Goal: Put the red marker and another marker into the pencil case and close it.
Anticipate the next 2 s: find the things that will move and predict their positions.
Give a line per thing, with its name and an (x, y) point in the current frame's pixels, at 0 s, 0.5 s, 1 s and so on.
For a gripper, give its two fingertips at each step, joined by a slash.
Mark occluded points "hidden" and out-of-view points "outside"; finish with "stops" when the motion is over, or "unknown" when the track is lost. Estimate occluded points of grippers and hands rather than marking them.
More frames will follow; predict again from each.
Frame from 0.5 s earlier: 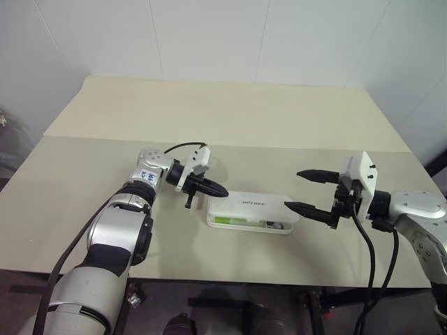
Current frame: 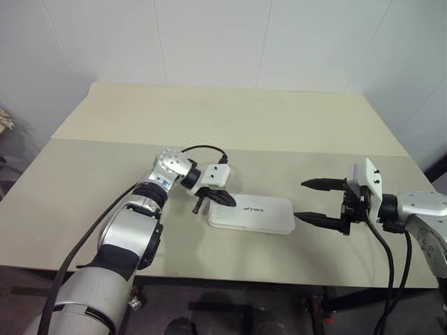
left gripper: (236, 204)/(235, 206) (242, 202)/(241, 204) (234, 186)/(233, 188) (210, 165)/(210, 167) (189, 163)/(191, 177)
right gripper: (300, 184)/(293, 214) (291, 198)/(287, 229) (292, 186)/(289, 217) (308, 174)/(306, 203) (316, 164)/(315, 191)

